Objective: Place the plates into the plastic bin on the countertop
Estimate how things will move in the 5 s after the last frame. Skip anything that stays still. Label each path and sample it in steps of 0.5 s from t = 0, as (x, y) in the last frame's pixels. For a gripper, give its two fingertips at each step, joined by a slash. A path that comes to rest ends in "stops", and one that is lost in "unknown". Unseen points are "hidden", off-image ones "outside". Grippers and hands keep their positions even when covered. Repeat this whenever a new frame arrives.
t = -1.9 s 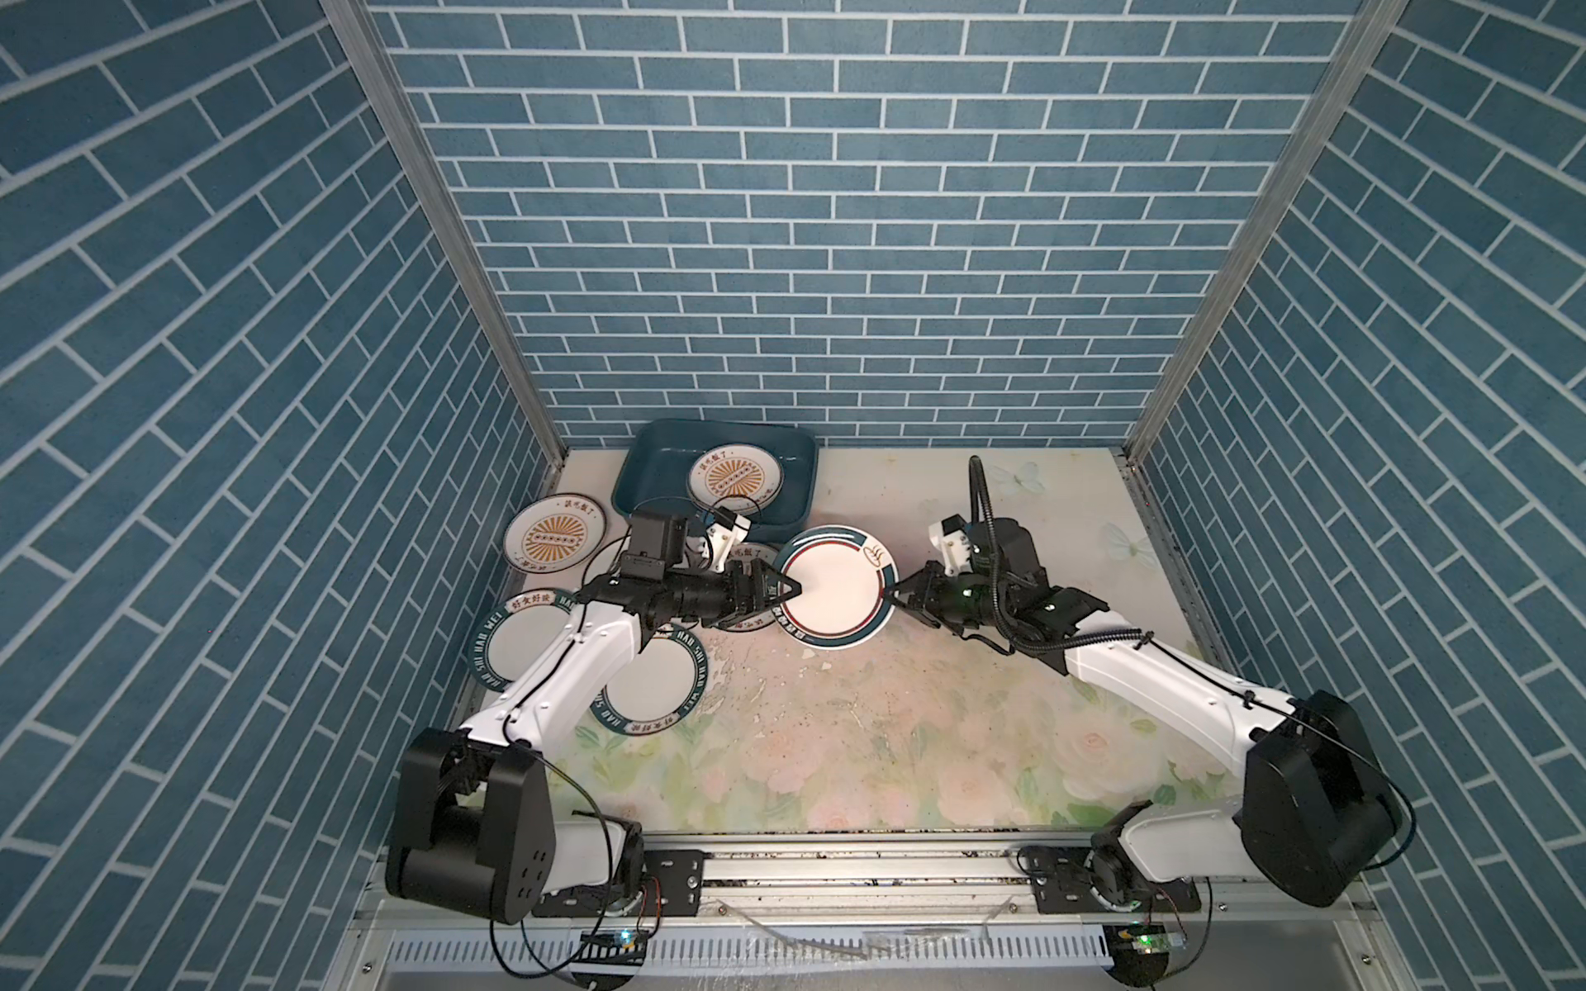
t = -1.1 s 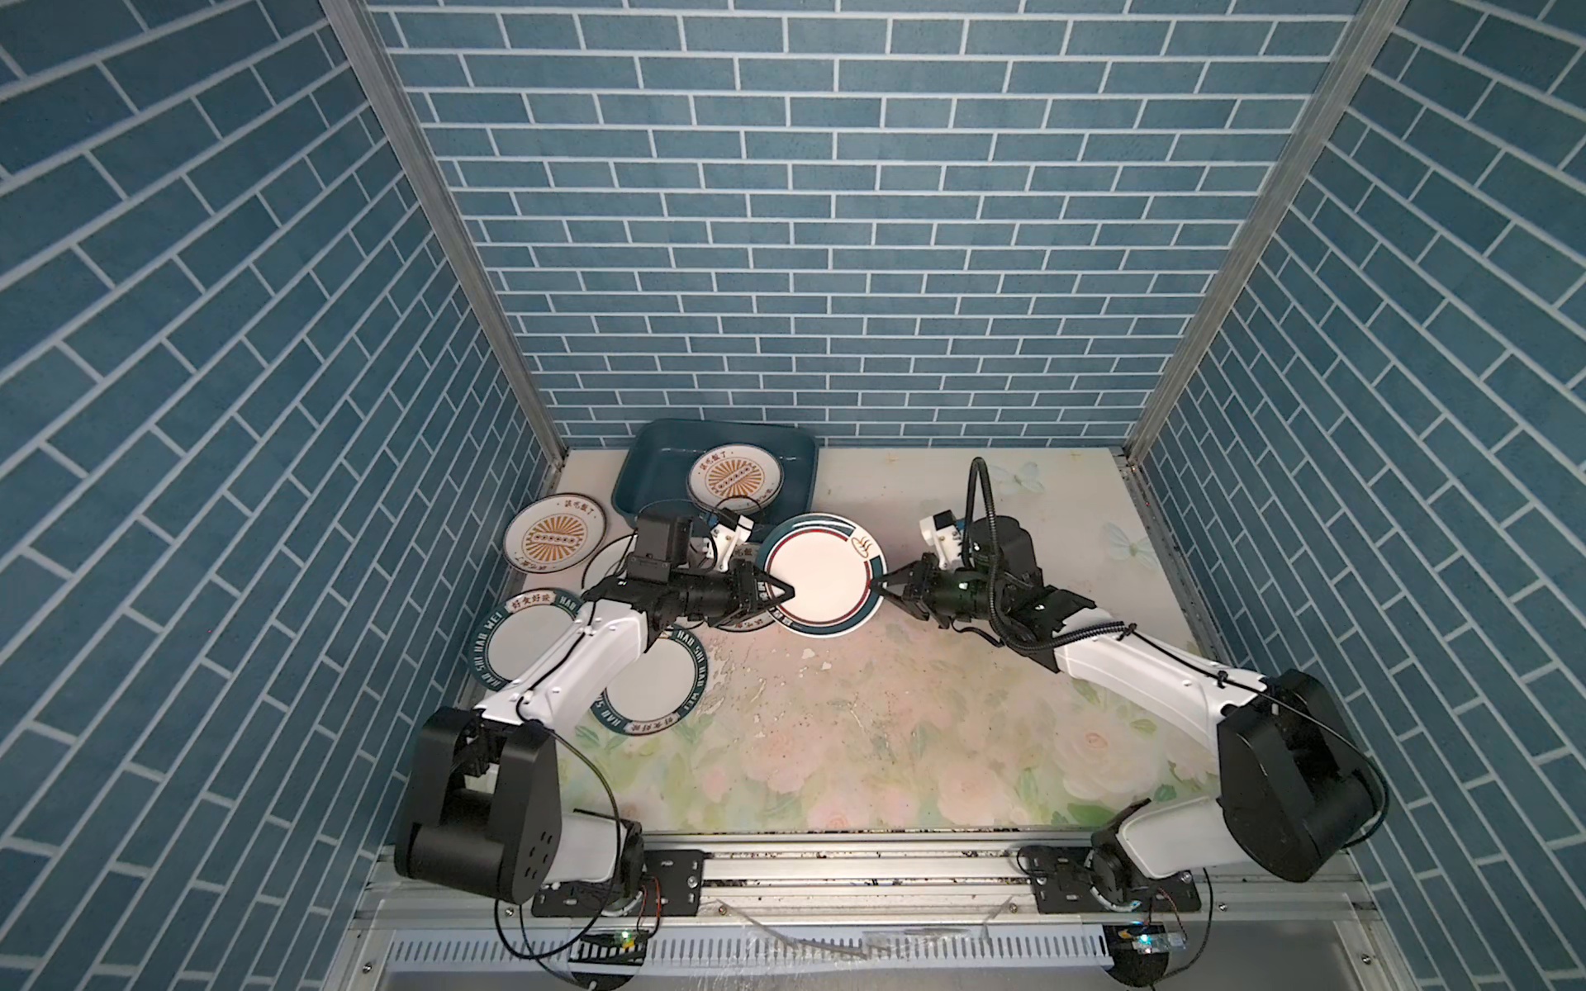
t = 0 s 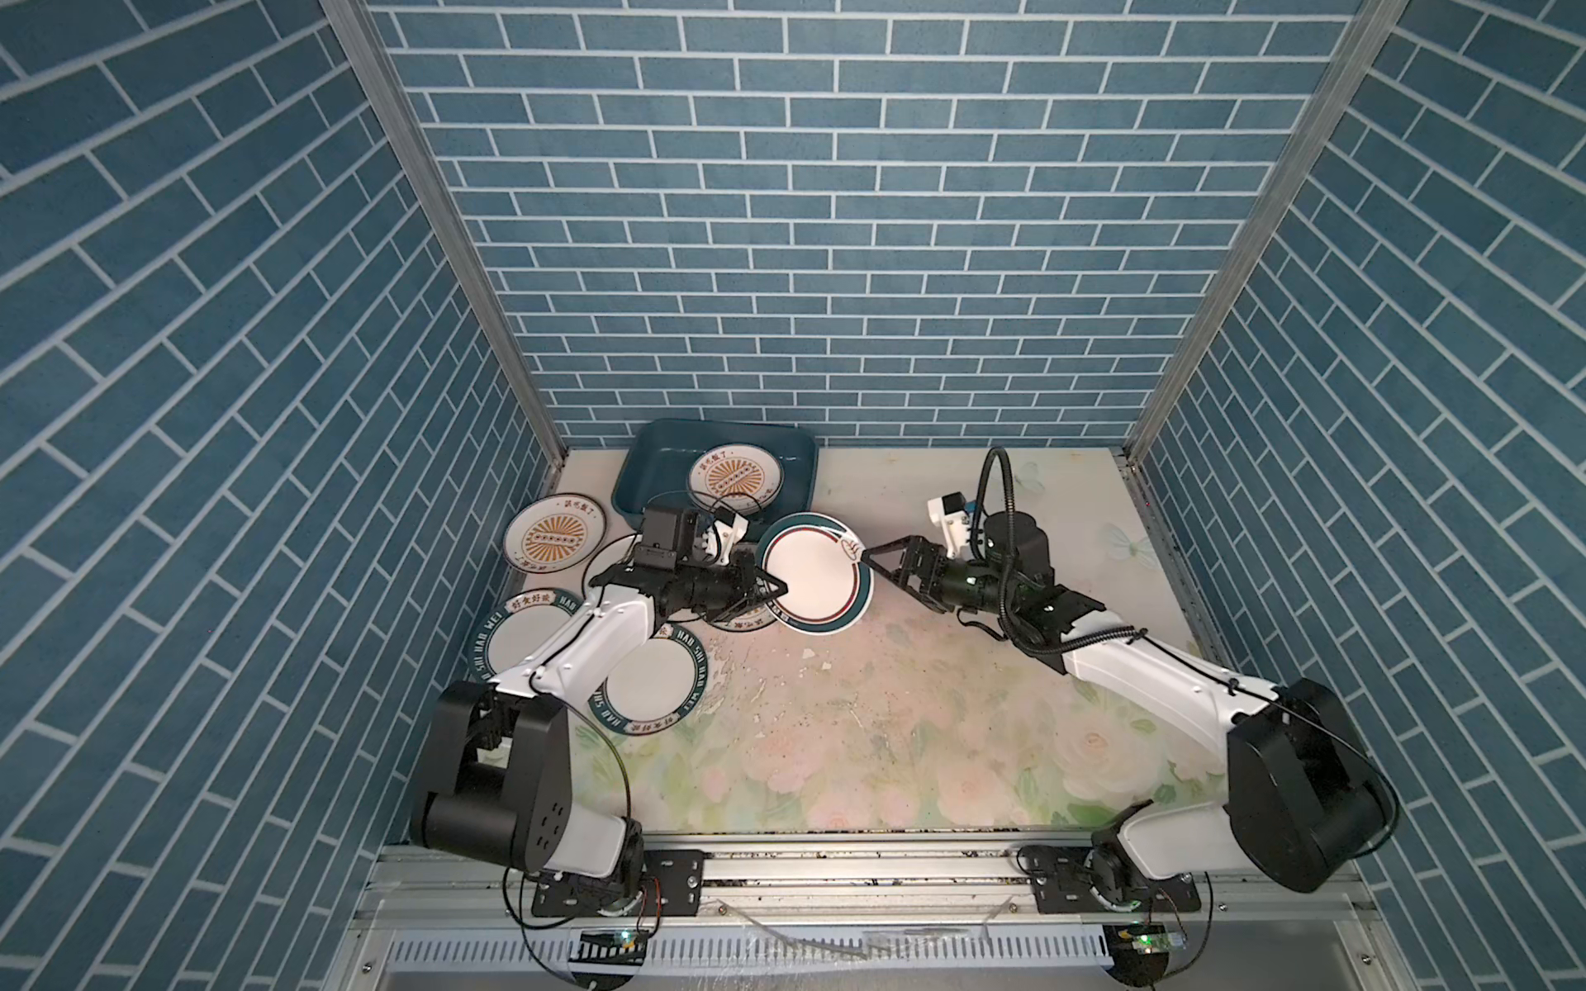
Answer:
white plate with teal and red rings: (813, 572) (776, 481) (736, 456) (737, 463) (736, 469) stops
robot's left gripper: (787, 587)/(789, 586) (757, 497)/(759, 495) (721, 466)/(722, 464) (724, 468)/(726, 466) (723, 473)/(726, 467) (715, 488)/(733, 458) (701, 493)/(732, 457) (700, 473)/(739, 443) (682, 459)/(730, 438) (667, 542)/(721, 525) (661, 595)/(716, 579)
robot's right gripper: (864, 555)/(891, 575) (887, 556)/(921, 563) (895, 563)/(932, 564) (886, 568)/(926, 574) (886, 566)/(926, 573) (895, 560)/(938, 569) (908, 565)/(952, 574) (919, 570)/(964, 580) (921, 570)/(965, 582) (896, 583)/(937, 602) (833, 611)/(869, 628)

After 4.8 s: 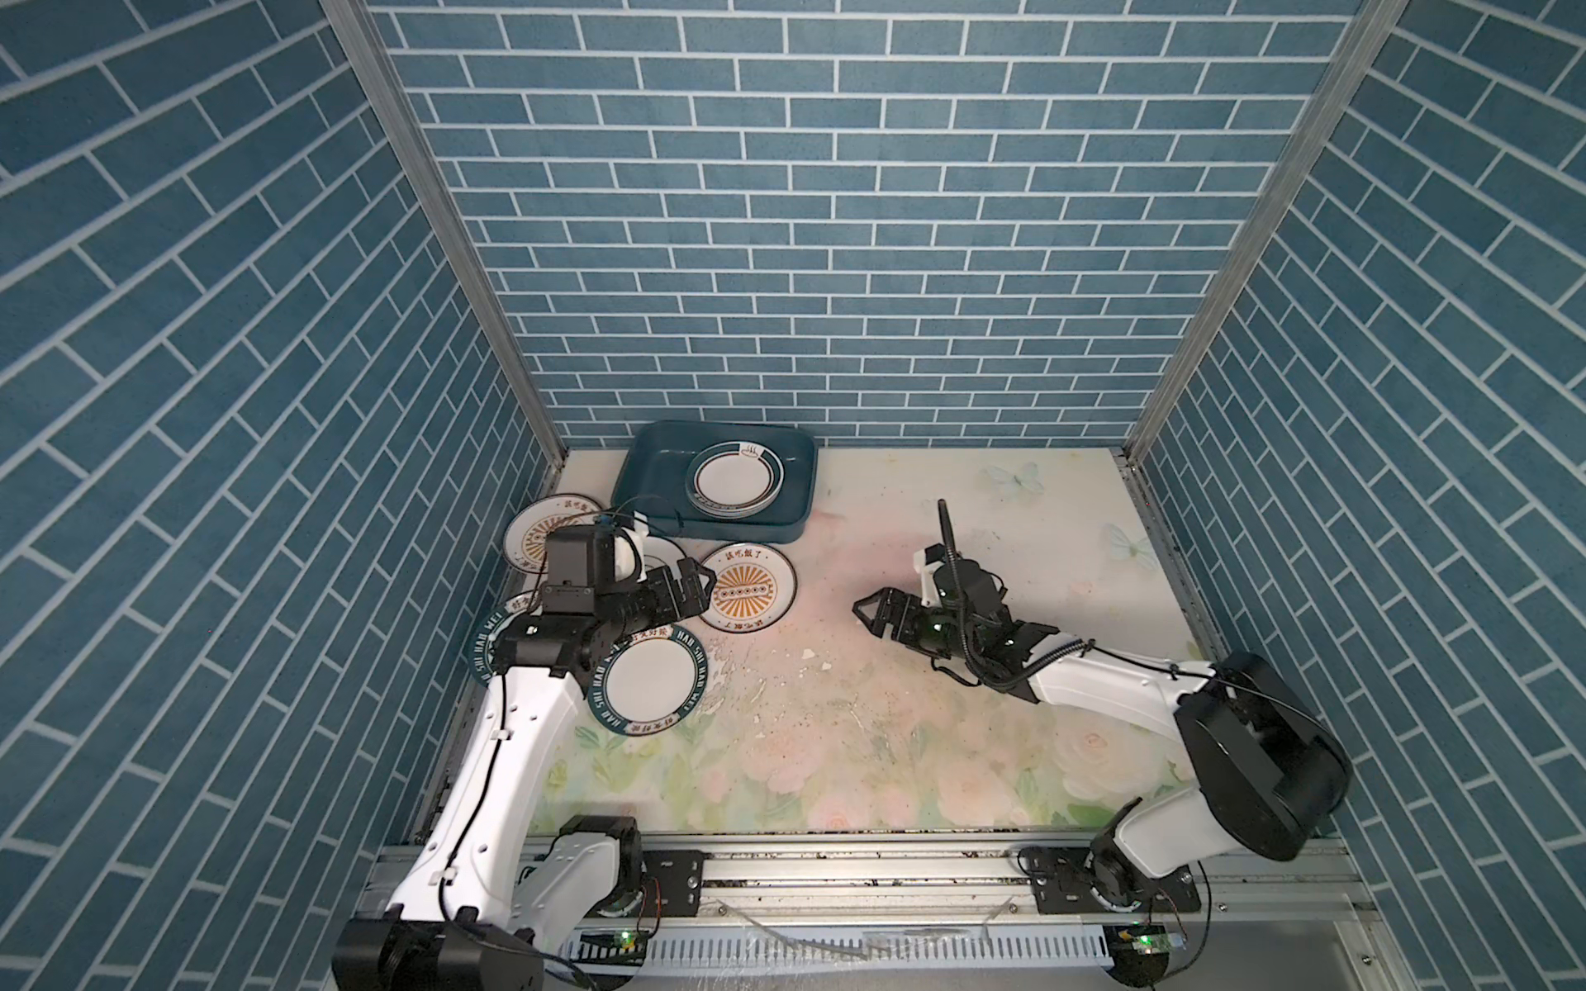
robot's left gripper: (663, 590)/(717, 574) (654, 593)/(710, 577) (645, 591)/(695, 569) (629, 591)/(672, 560) (626, 590)/(667, 557) (625, 589)/(665, 556) (629, 590)/(666, 556) (640, 589)/(674, 555) (669, 587)/(690, 553) (691, 593)/(704, 569) (699, 582)/(701, 577)
robot's right gripper: (855, 606)/(894, 623) (807, 599)/(842, 616) (790, 602)/(824, 619) (782, 599)/(811, 617) (775, 601)/(795, 614) (781, 607)/(786, 611) (785, 607)/(786, 609) (808, 605)/(810, 607) (810, 584)/(811, 586) (794, 578)/(795, 580) (789, 582)/(791, 584)

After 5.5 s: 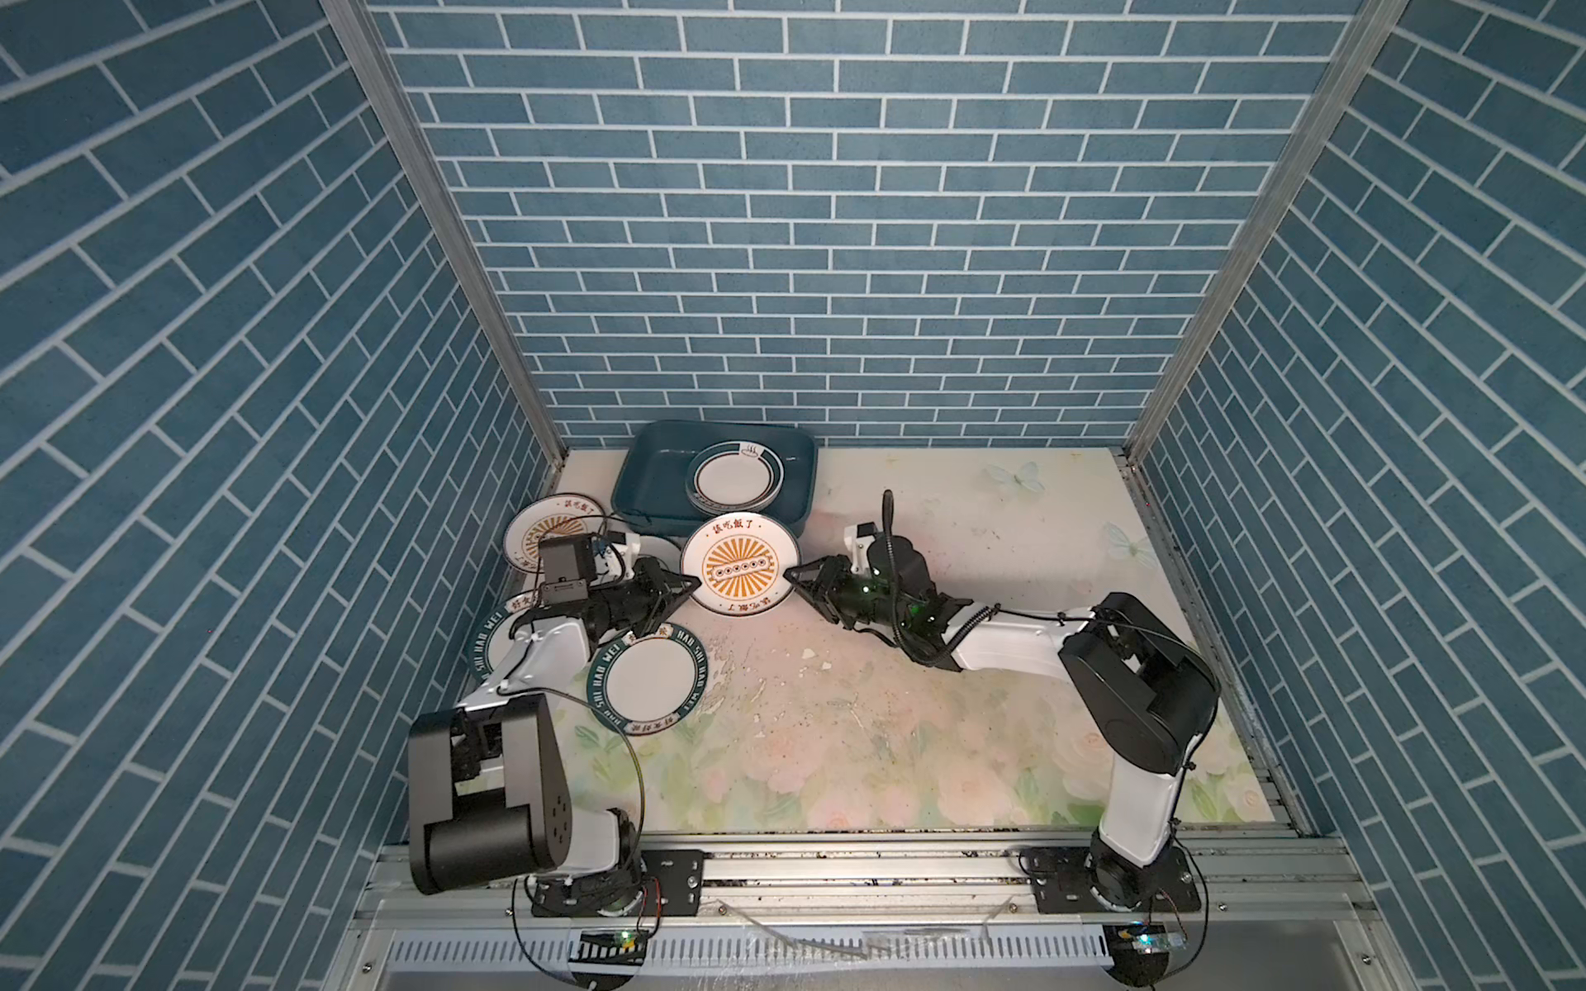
orange sunburst plate: (741, 562) (735, 549) (718, 500) (714, 472) (722, 470) stops
robot's left gripper: (699, 581)/(700, 579) (698, 580)/(699, 578) (674, 499)/(675, 497) (687, 474)/(688, 472) (695, 471)/(696, 470) (702, 471)/(703, 470) (705, 474)/(706, 473) (698, 479)/(702, 471) (693, 483)/(708, 460) (684, 484)/(705, 461) (654, 481)/(697, 450)
robot's right gripper: (784, 573)/(793, 587) (817, 563)/(838, 585) (913, 557)/(954, 571) (994, 576)/(1048, 592) (1013, 587)/(1072, 607) (1012, 589)/(1071, 612) (1013, 592)/(1071, 616) (1012, 592)/(1070, 617) (1011, 593)/(1068, 618) (1011, 592)/(1068, 618) (991, 594)/(1049, 614)

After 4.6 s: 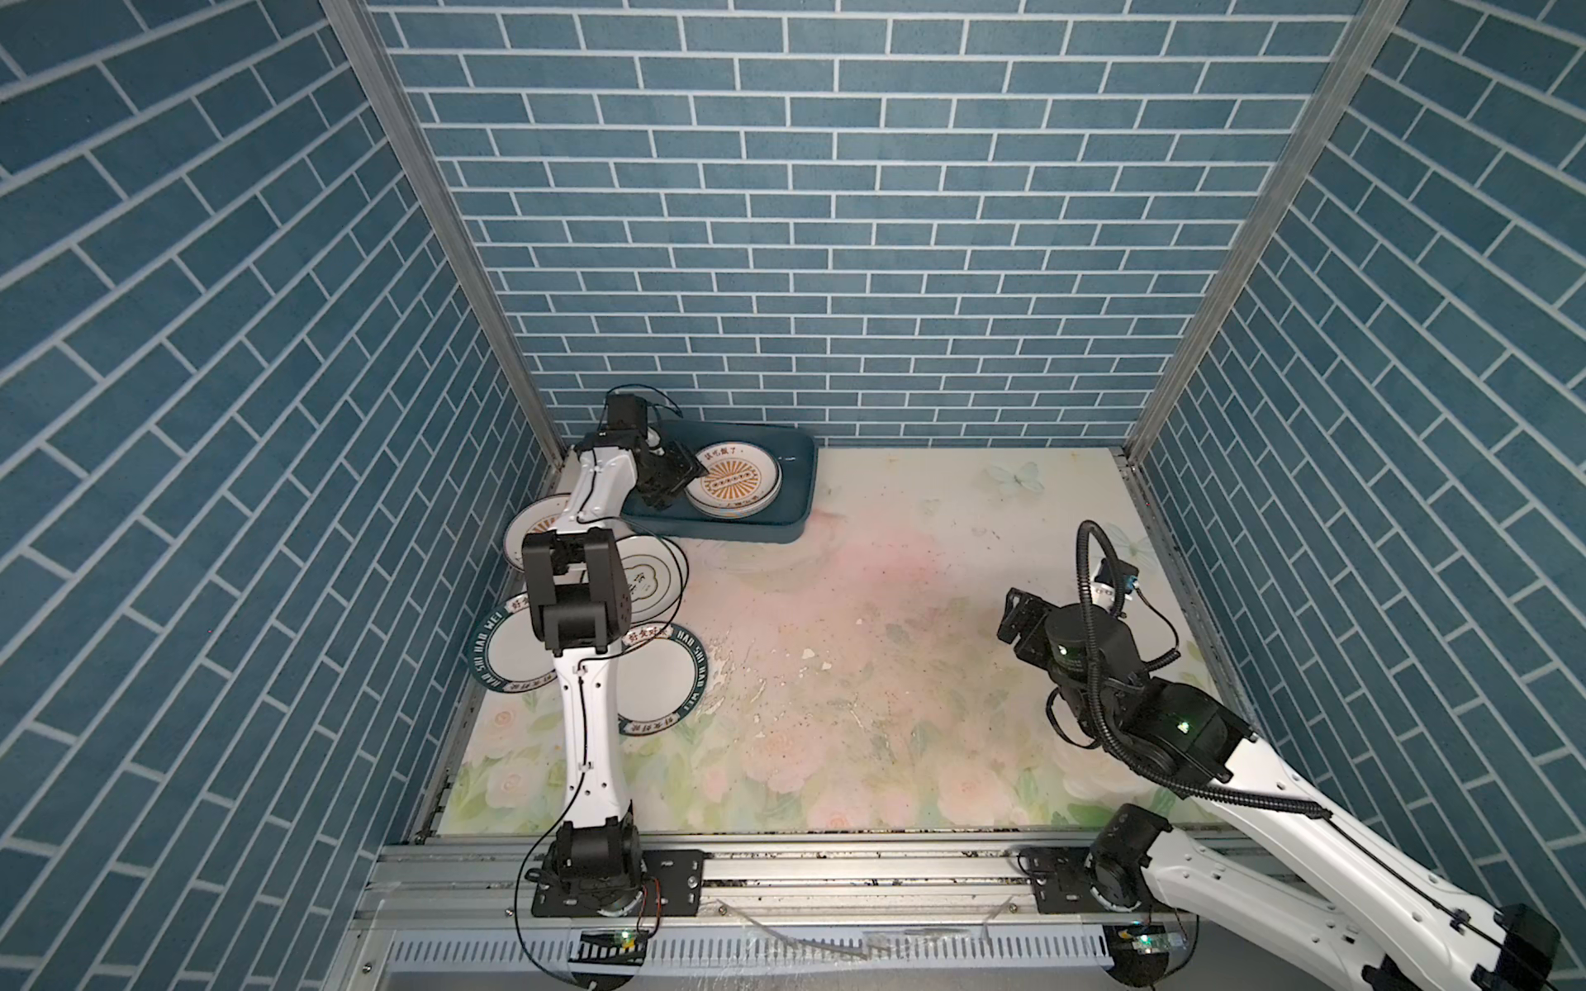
plate with lettered green rim: (649, 679) (649, 679) (649, 679) (649, 679) (649, 679) (672, 669) (684, 662) (691, 658) (694, 641) (696, 576) (696, 501)
robot's left gripper: (684, 487)/(707, 464) (642, 481)/(687, 450) (614, 609)/(660, 568) (613, 690)/(651, 639) (624, 729)/(649, 674) (643, 706)/(656, 665) (653, 696)/(658, 677) (661, 683)/(661, 681) (660, 671)/(660, 669) (652, 597)/(653, 596) (655, 511)/(656, 510)
robot's right gripper: (1011, 592)/(1068, 618) (981, 597)/(1039, 615) (953, 604)/(1008, 616) (943, 604)/(998, 615) (947, 599)/(1002, 610) (952, 597)/(1008, 610) (954, 596)/(1010, 610) (955, 595)/(1011, 609) (954, 596)/(1010, 610) (943, 588)/(1003, 603) (939, 565)/(991, 582)

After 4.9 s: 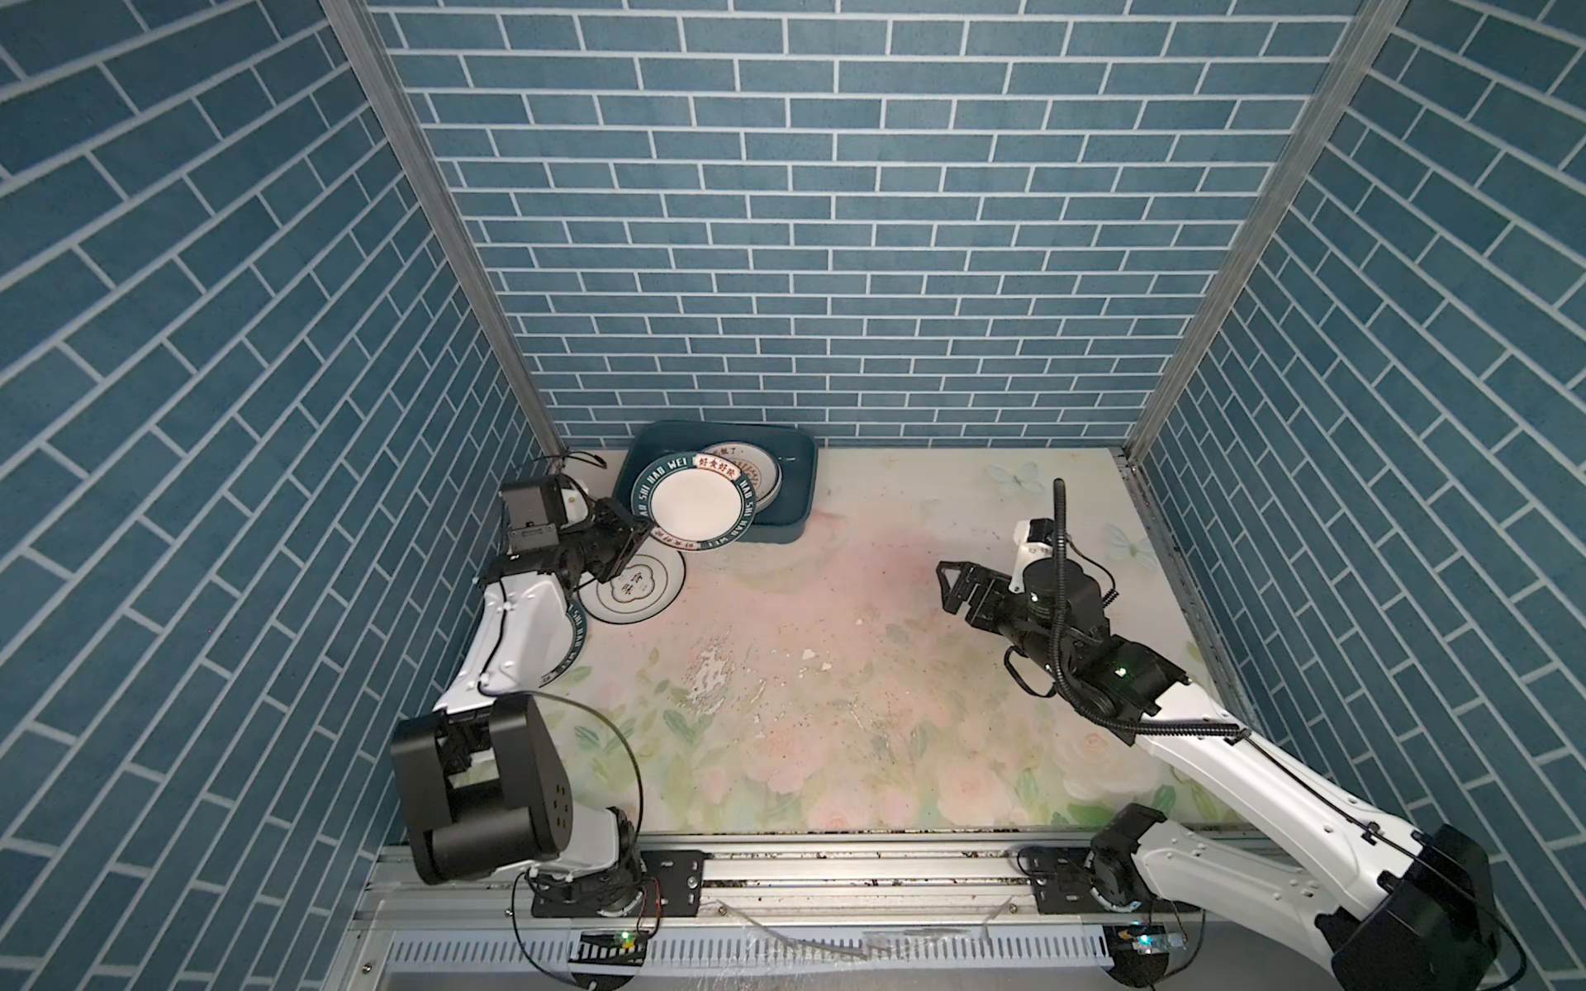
plate with lettered green rim: (694, 503) (708, 487) (721, 472) stops
robot's left gripper: (653, 520)/(654, 518) (670, 483)/(672, 481) (685, 464)/(686, 463) (696, 470)/(697, 469) (694, 471)/(698, 466) (691, 479)/(703, 465) (681, 487)/(704, 465) (649, 484)/(683, 455) (606, 567)/(641, 524) (622, 631)/(645, 580) (635, 632)/(647, 590)

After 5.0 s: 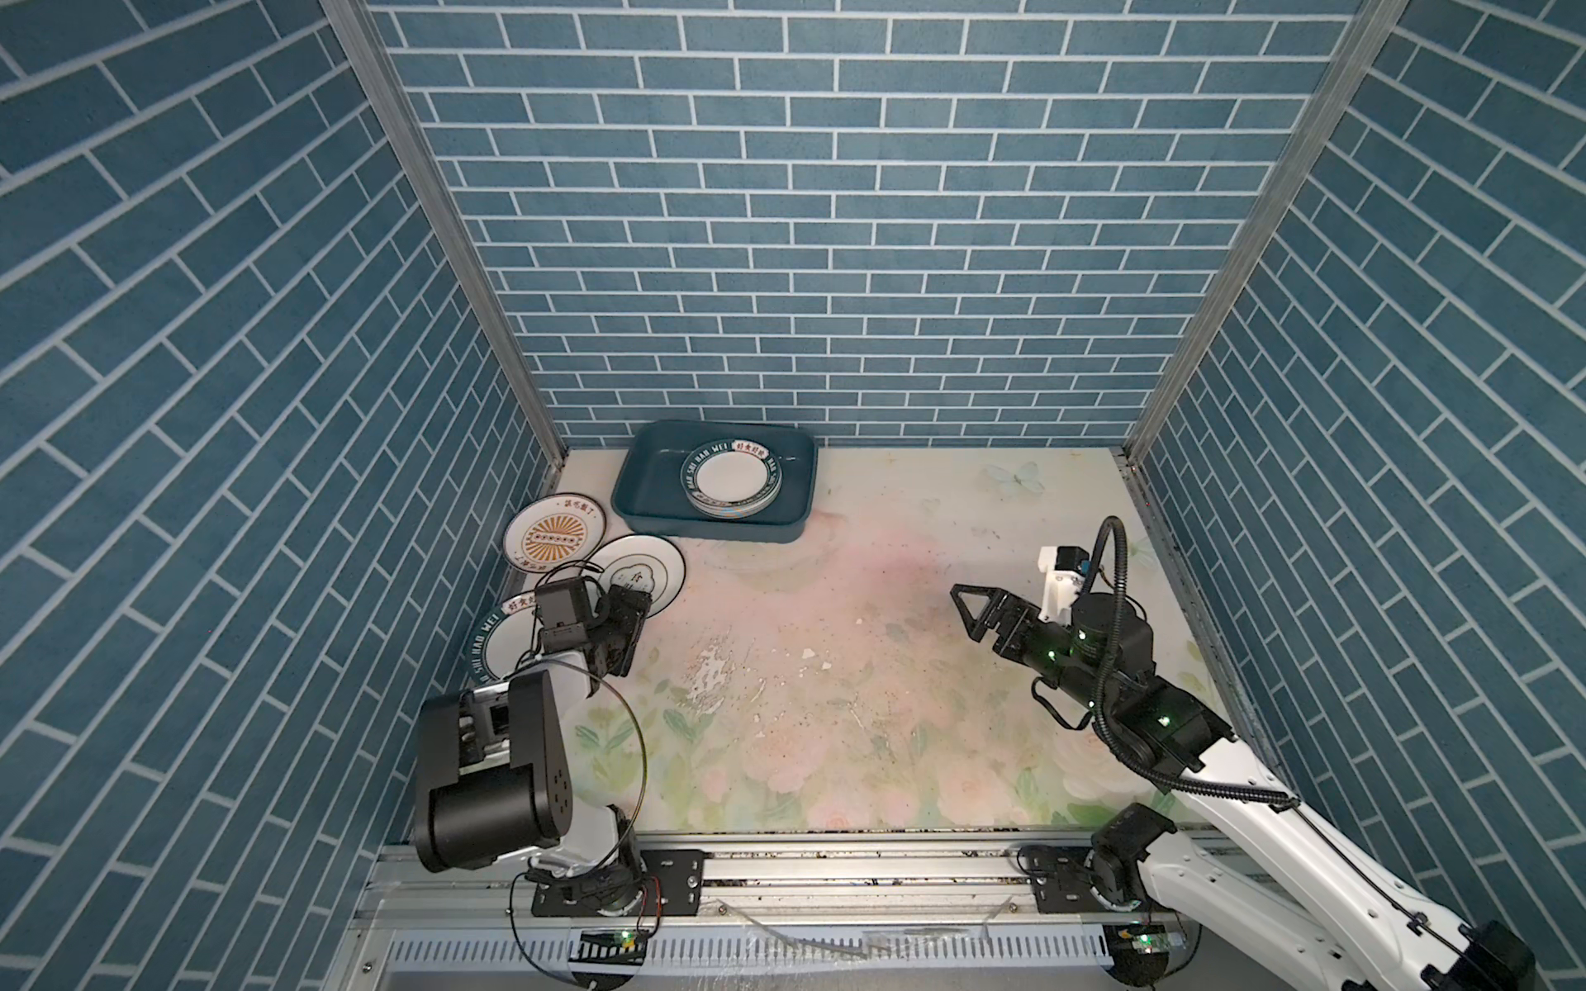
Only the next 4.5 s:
white plate with thin dark outline: (632, 577) (633, 581) (634, 584) (634, 587) (657, 575) (673, 548) (684, 505) (697, 469) (712, 459) (723, 460)
robot's left gripper: (634, 633)/(647, 590) (640, 614)/(644, 595) (641, 604)/(642, 601) (637, 620)/(638, 618) (652, 617)/(653, 615) (662, 593)/(663, 591) (672, 551)/(673, 549) (685, 495)/(686, 493) (703, 483)/(704, 482) (711, 481)/(712, 479)
robot's right gripper: (954, 590)/(994, 608) (959, 587)/(1001, 607) (963, 586)/(1005, 607) (968, 584)/(1008, 605) (971, 590)/(1010, 611) (970, 589)/(1009, 610) (952, 580)/(994, 599) (940, 558)/(984, 573) stops

